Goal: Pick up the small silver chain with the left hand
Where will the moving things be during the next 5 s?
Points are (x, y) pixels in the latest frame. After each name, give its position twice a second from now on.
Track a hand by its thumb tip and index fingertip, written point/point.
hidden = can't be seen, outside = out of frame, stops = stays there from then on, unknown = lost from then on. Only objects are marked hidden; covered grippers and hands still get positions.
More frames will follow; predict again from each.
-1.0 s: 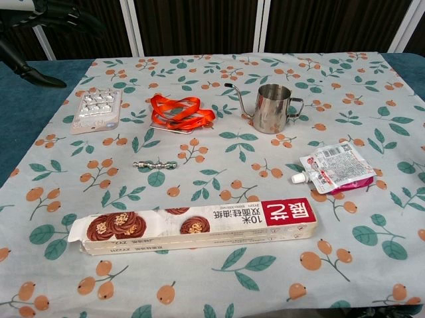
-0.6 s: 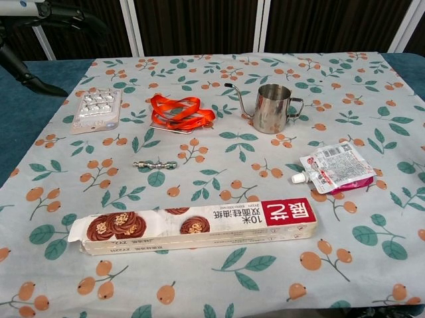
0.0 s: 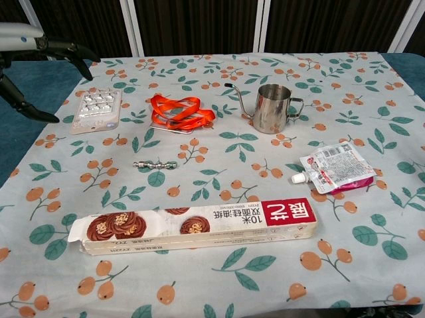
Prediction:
small silver chain: (155, 165) (155, 165) (155, 165) (155, 165) (155, 165) (155, 164) (155, 164) (154, 164) (153, 163) (154, 158) (158, 143)
left robot hand: (58, 121)/(90, 79) (69, 164)/(90, 137) (116, 162)/(124, 145) (143, 161)/(146, 146) (148, 167)/(146, 155) (145, 166)/(142, 156) (145, 168)/(141, 157) (148, 167)/(142, 160) (147, 167)/(140, 159) (148, 162)/(140, 155) (153, 147)/(144, 140)

